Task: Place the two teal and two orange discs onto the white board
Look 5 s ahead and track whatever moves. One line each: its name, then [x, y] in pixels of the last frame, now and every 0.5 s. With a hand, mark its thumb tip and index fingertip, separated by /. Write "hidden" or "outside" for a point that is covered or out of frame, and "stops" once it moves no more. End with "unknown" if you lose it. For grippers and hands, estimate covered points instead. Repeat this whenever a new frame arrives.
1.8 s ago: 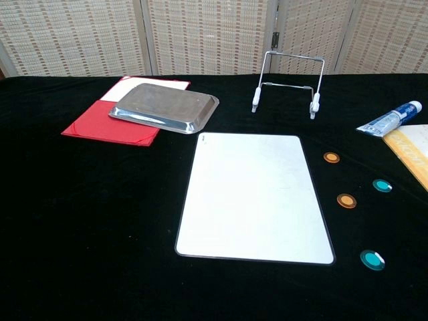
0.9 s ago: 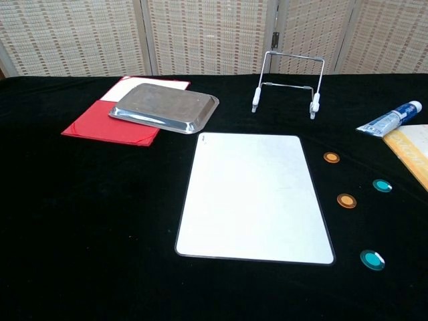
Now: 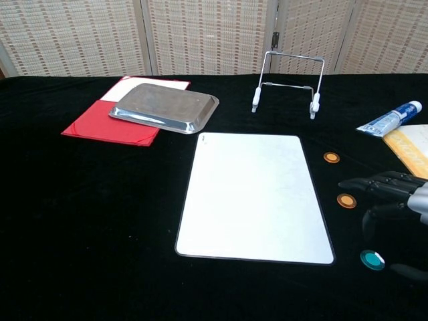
teal disc: [372, 260] [372, 260] [372, 260] [373, 261] [371, 254] [324, 226] [257, 222] [244, 223] stops
right robot hand: [393, 267]/[368, 239] [395, 274]/[367, 243] [388, 272]/[364, 244] [385, 272]/[365, 248] [379, 266]/[365, 243] [331, 238]/[321, 215] [264, 226]/[235, 191] [315, 204]/[281, 161] [383, 184]/[351, 142] [392, 192]/[377, 171] [386, 192]/[374, 174]

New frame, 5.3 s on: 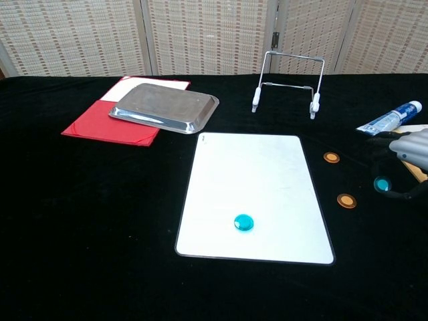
teal disc: [383, 185] [381, 186] [379, 180] [309, 199] [277, 218] [274, 225] stops
right robot hand: [387, 193]/[376, 175] [385, 193]/[377, 179] [382, 189]/[374, 173] [313, 209]/[302, 191] [281, 229]/[271, 210] [282, 227]/[249, 192] [337, 193]/[301, 146] [380, 189]/[339, 136] [379, 199]/[347, 158] [368, 209]/[351, 188] [358, 210]/[347, 192]

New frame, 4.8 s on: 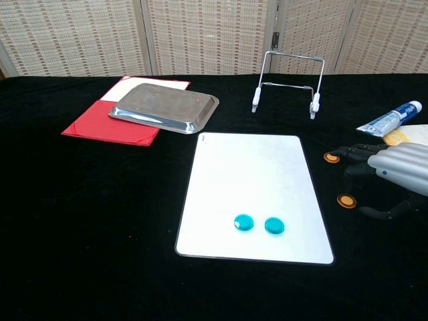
orange disc: [346, 201] [346, 203] [345, 203] [307, 184] [255, 183] [240, 190] stops
right robot hand: [361, 209]/[347, 191] [354, 210]/[346, 194] [353, 210]/[344, 194] [314, 192]/[306, 176] [261, 190]/[256, 175] [247, 192]/[223, 155] [304, 157]/[295, 110] [346, 153]/[325, 111] [362, 159]/[333, 130] [348, 162]/[330, 145] [339, 164]/[325, 149]

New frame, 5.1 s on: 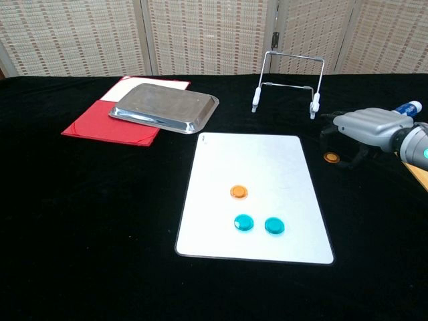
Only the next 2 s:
orange disc: [332, 158] [331, 157] [330, 151] [286, 178] [268, 187]
right robot hand: [338, 164]/[324, 150] [336, 163]/[323, 151] [335, 159]/[322, 145] [292, 187]/[276, 174] [274, 195]/[258, 184]

